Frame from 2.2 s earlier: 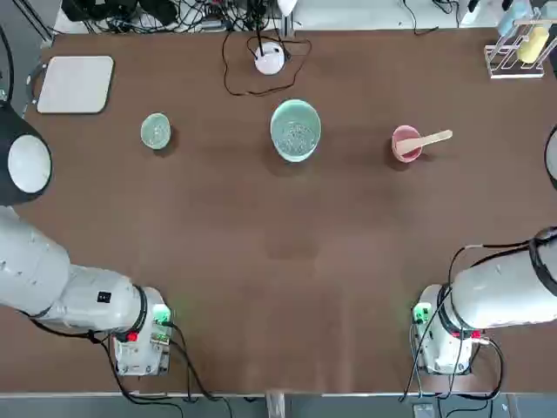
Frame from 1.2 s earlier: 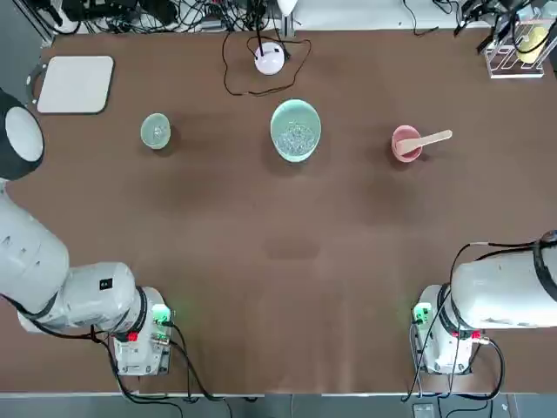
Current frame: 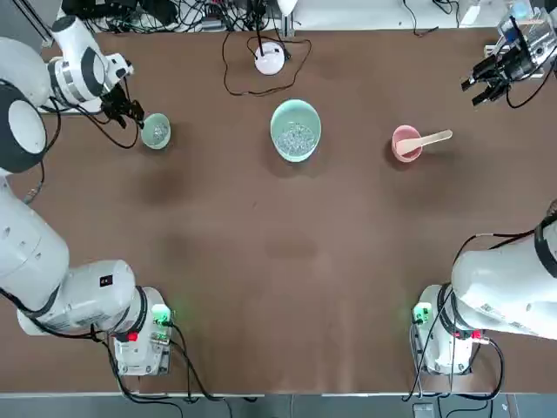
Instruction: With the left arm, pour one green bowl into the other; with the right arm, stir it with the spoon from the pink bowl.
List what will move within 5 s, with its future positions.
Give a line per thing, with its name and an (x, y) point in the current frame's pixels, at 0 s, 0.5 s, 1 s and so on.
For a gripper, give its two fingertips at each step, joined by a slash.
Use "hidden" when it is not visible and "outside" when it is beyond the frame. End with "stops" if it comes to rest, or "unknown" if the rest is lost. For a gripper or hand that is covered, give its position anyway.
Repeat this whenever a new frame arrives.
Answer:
small green bowl: (156, 131) (154, 129) (153, 128) (151, 126) (162, 90) (172, 54) (205, 46) (235, 70) (250, 74) (261, 73) (267, 73)
left gripper: (124, 126)/(143, 126) (130, 126)/(143, 125) (135, 126)/(144, 125) (140, 125)/(144, 124) (149, 91)/(153, 89) (158, 57)/(162, 54) (190, 50)/(194, 48) (221, 73)/(225, 71) (238, 84)/(242, 82) (252, 91)/(256, 89) (260, 93)/(264, 92)
right gripper: (462, 88)/(474, 103) (455, 101)/(464, 116) (447, 114)/(455, 129) (440, 127)/(445, 142) (440, 129)/(444, 141) (440, 131)/(443, 140) (441, 134)/(442, 139) (442, 134)/(443, 139) stops

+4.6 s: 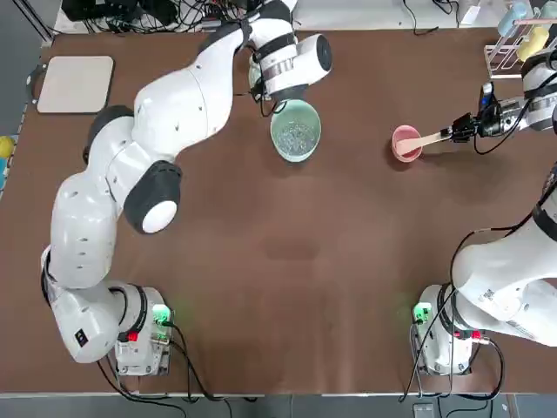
small green bowl: (263, 72) (268, 73) (273, 75) (276, 84) (279, 99) (277, 101) (273, 98) (262, 91) (249, 83) (224, 87) (196, 94)
wooden spoon: (423, 141) (423, 139) (422, 138) (425, 125) (432, 99) (434, 88) (434, 81) (420, 76) (402, 71) (369, 86) (332, 107)
left gripper: (255, 92)/(259, 91) (262, 93)/(265, 92) (268, 94)/(272, 93) (271, 102)/(275, 102) (273, 117)/(277, 116) (271, 118)/(275, 118) (268, 116)/(272, 115) (256, 110)/(260, 109) (242, 103)/(246, 101) (214, 102)/(218, 100) (183, 103)/(187, 101)
right gripper: (441, 132)/(442, 136) (441, 130)/(442, 135) (440, 129)/(442, 133) (444, 115)/(446, 119) (454, 85)/(456, 89) (456, 70)/(459, 74) (455, 60)/(459, 64) (437, 52)/(441, 55) (414, 44)/(418, 47) (378, 61)/(381, 63) (338, 84)/(341, 85)

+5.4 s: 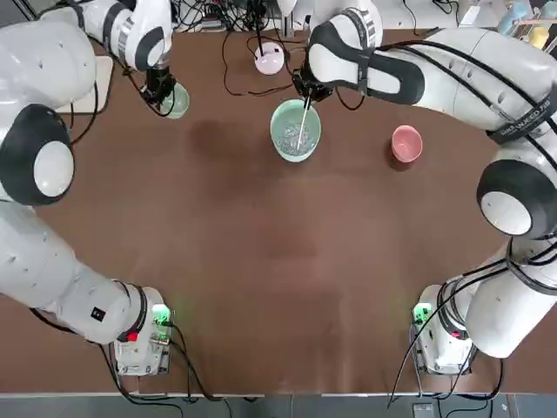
small green bowl: (173, 100) (162, 114) (165, 123) (167, 129) stops
wooden spoon: (303, 124) (304, 122) (299, 123) (293, 121) (293, 114) (299, 111) (300, 115) (295, 118) (297, 111) (305, 109) (304, 107)
left gripper: (158, 104)/(163, 102) (148, 117)/(152, 115) (151, 125)/(156, 124) (152, 130)/(161, 128) (142, 120)/(162, 115) (122, 86)/(149, 78) (98, 39)/(124, 31) (76, 9)/(101, 2) outside outside outside
right gripper: (306, 102)/(309, 103) (306, 103)/(308, 104) (300, 108)/(303, 108) (293, 108)/(296, 109) (293, 100)/(296, 101) (299, 96)/(301, 96) (299, 99)/(302, 100) (294, 102)/(297, 103) (297, 96)/(300, 97) (304, 94)/(307, 95) (304, 91)/(307, 92)

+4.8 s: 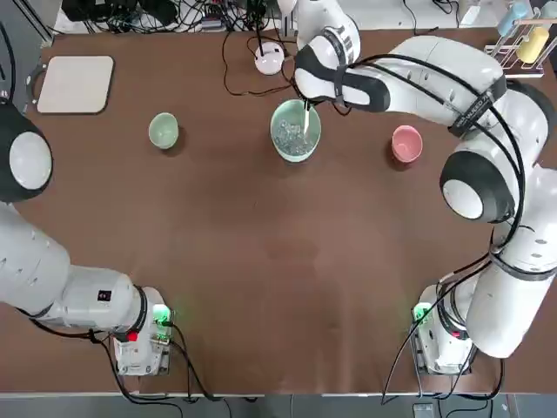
wooden spoon: (307, 113) (298, 97) (326, 79) (370, 75) (399, 88) (410, 99) (420, 118) (427, 131) (425, 135) (422, 137) (421, 138)
right gripper: (306, 100)/(309, 101) (300, 78)/(303, 79) (332, 57)/(336, 59) (380, 52)/(383, 55) (413, 67)/(416, 71) (426, 81)/(429, 85) (440, 103)/(442, 107) (446, 119)/(448, 124) (445, 123)/(446, 127) (442, 125)/(443, 130) (439, 127)/(441, 131)

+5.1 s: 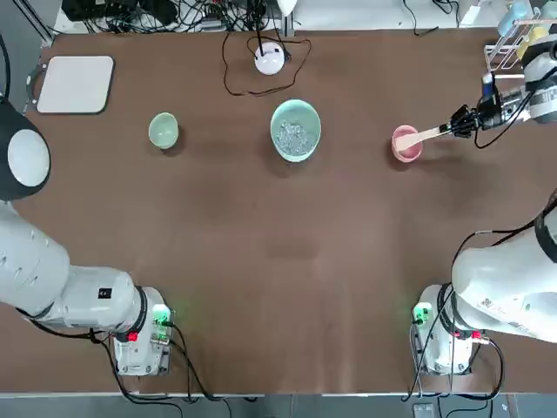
right gripper: (439, 127)/(440, 132) (437, 127)/(439, 132) (437, 125)/(441, 136) (437, 121)/(446, 138) (440, 119)/(450, 136) (444, 116)/(453, 133) (448, 114)/(455, 129) (454, 79)/(469, 89) (460, 44)/(483, 48) (464, 26)/(492, 28) (468, 20)/(498, 20)

